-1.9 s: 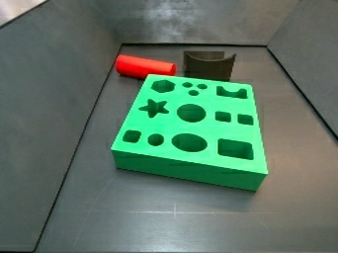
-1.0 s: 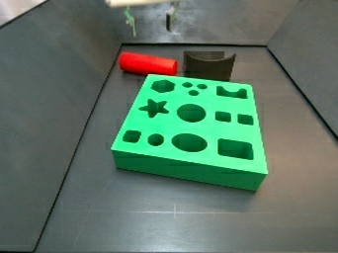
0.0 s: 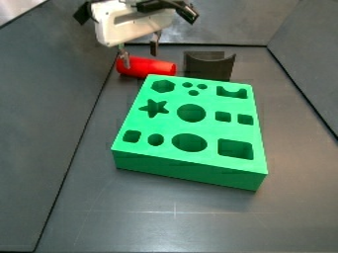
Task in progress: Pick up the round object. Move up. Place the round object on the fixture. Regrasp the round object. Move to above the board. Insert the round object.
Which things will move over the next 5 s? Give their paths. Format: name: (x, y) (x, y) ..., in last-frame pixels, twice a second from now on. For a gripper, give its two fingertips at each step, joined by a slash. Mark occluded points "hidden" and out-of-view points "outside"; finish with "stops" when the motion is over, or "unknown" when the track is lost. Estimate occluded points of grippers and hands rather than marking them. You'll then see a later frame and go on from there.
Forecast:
red cylinder: (146, 68) (146, 69) (146, 69) (146, 69) (147, 69) (147, 57) (147, 41) (145, 16) (154, 8) (165, 4) (177, 3)
gripper: (154, 57)/(131, 68) (152, 65)/(131, 76) (147, 73)/(135, 80) (146, 74)/(136, 79) (147, 73)/(138, 78) (147, 63)/(138, 68) (147, 45)/(137, 50) (146, 24)/(135, 28) (146, 5)/(134, 9) (165, 6)/(149, 9) (182, 7)/(164, 8)

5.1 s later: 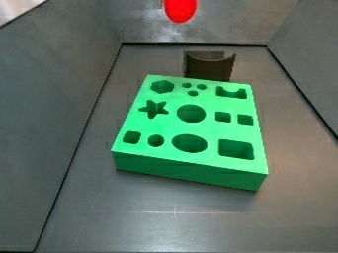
red cylinder: (180, 3) (195, 1) (206, 0) (213, 0) (214, 13) (214, 33) (212, 50) stops
gripper: (186, 7)/(167, 8) (201, 8)/(184, 9) (214, 7)/(198, 8) (225, 7)/(208, 8) (221, 23)/(205, 23) (218, 52)/(204, 51) (226, 63)/(196, 61) (232, 42)/(199, 41) (237, 20)/(202, 18) outside outside

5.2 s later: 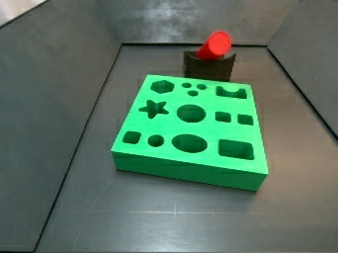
red cylinder: (213, 49) (213, 49) (213, 49) (213, 49) (213, 49) (213, 49) (213, 49) (211, 46) (209, 29) (207, 8) hidden
gripper: outside outside outside outside outside (237, 11)/(200, 9) (232, 39)/(198, 40) (221, 52)/(206, 52) (220, 30)/(204, 30) (220, 0)/(203, 1) outside

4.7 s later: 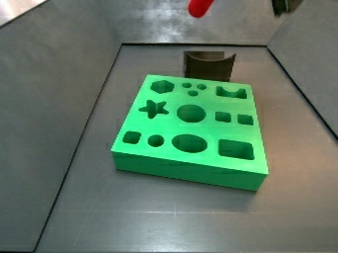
red cylinder: (205, 1) hidden hidden (177, 0) (169, 1) (178, 6) (196, 22) (201, 45) (204, 63) (200, 69) (196, 70)
gripper: outside outside outside outside outside outside outside (221, 27)/(192, 26) (220, 50)/(194, 48) (216, 55)/(190, 54) (211, 56)/(186, 54)

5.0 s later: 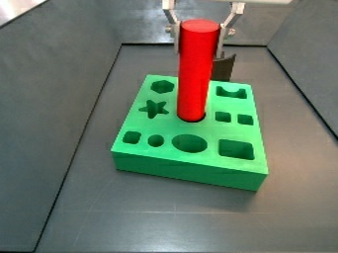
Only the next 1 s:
red cylinder: (196, 70) (194, 81) (192, 94)
gripper: (211, 56)/(186, 54) (209, 71)/(184, 69) (206, 88)/(183, 87)

